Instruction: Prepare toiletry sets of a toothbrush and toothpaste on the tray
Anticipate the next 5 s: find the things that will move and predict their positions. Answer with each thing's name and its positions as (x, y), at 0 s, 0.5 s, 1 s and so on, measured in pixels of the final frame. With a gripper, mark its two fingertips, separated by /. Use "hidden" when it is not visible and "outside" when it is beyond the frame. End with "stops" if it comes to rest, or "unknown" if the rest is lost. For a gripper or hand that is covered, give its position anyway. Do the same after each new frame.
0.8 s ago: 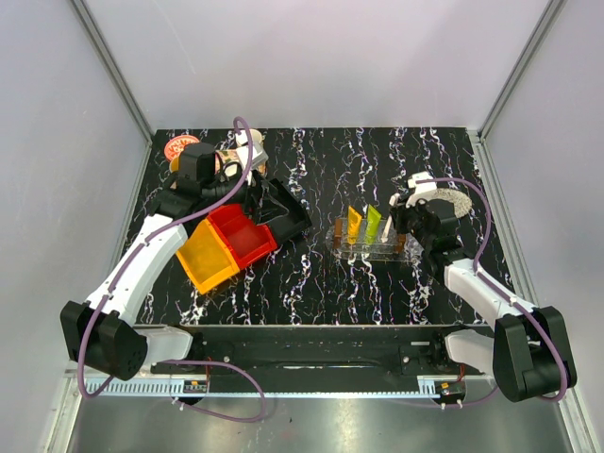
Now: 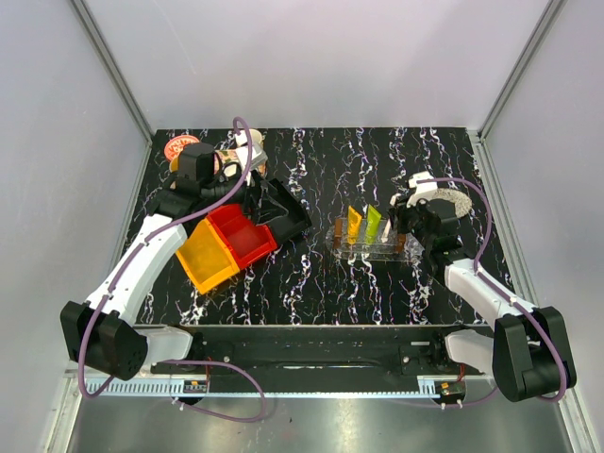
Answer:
robot's left gripper: (277, 191)/(288, 210) (277, 191)/(287, 210) (276, 192)/(287, 211) (276, 192)/(287, 211) (276, 193)/(286, 211) (275, 193)/(286, 212) (275, 194)/(285, 213) (274, 194)/(285, 213) (274, 196)/(284, 215) (270, 194)/(282, 212) (237, 172)/(261, 185)
robot's right gripper: (389, 208)/(397, 206) (389, 212)/(399, 210) (389, 213)/(401, 210) (391, 215)/(404, 212) (391, 214)/(404, 211) (392, 212)/(406, 208) (395, 207)/(410, 203) (397, 201)/(414, 197) (401, 190)/(422, 185) (417, 163)/(453, 160) (456, 135)/(498, 140)

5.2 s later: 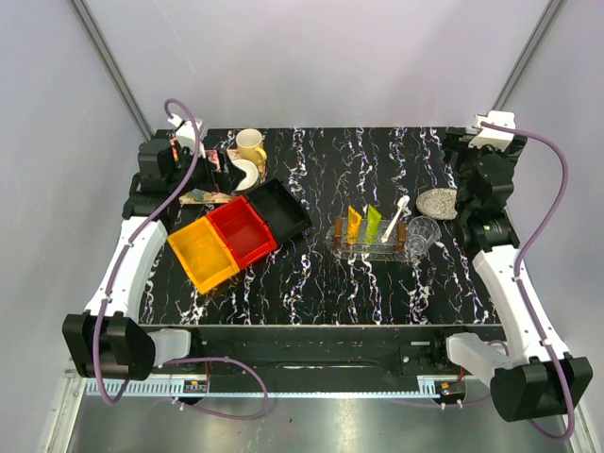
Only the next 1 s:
robot's left gripper: (217, 166)/(245, 172) (189, 152)/(223, 157) (191, 157)/(224, 161)

